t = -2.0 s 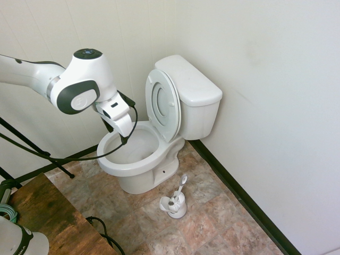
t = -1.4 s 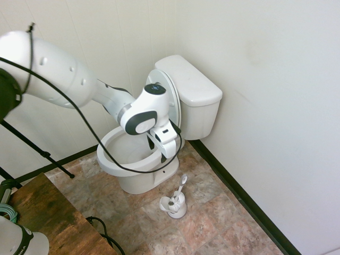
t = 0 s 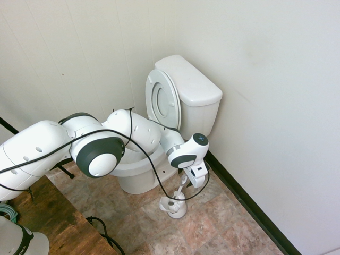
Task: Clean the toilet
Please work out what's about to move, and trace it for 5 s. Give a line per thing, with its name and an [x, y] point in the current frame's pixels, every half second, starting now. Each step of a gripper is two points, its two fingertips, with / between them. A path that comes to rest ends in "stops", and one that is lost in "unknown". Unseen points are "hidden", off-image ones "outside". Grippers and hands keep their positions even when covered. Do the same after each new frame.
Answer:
white toilet brush: [177, 196] [177, 196] [177, 196] [177, 196] [175, 195] [169, 185] [158, 162] [147, 140] [140, 128] [136, 124] [138, 126]
robot gripper: [180, 173]/[188, 186] [181, 175]/[188, 188] [182, 177]/[185, 184] [182, 178]/[184, 183] [177, 179]/[179, 184] [166, 167]/[168, 172] [150, 141]/[153, 146] [133, 115]/[137, 120] [125, 102]/[129, 107] [124, 101]/[127, 105] [130, 106]/[133, 110]

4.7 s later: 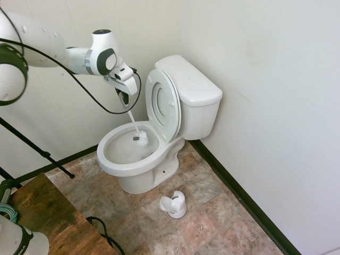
white toilet brush: [134, 123] [140, 128] [142, 132] [139, 135] [134, 139] [134, 145] [144, 144] [150, 134] [144, 131] [142, 128] [153, 138]
robot gripper: [123, 100]/[126, 105] [133, 108]/[135, 112] [136, 112]/[139, 115] [131, 114]/[134, 118] [126, 120]/[129, 124] [127, 128]/[130, 133] [140, 128]/[143, 133] [146, 118]/[149, 122] [138, 112]/[141, 117] [129, 105]/[133, 110] [141, 116]/[144, 121]

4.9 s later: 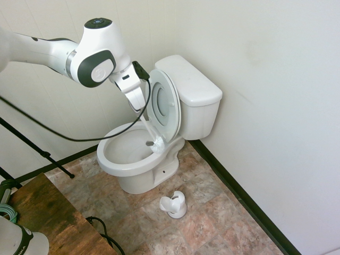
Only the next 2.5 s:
white toilet brush: [149, 131] [163, 157] [169, 170] [173, 182] [171, 187] [174, 193]
robot gripper: [135, 107]/[139, 112] [156, 142]/[159, 147] [164, 154]/[166, 159] [171, 165]/[173, 169] [169, 168]/[172, 173] [176, 174]/[178, 178]

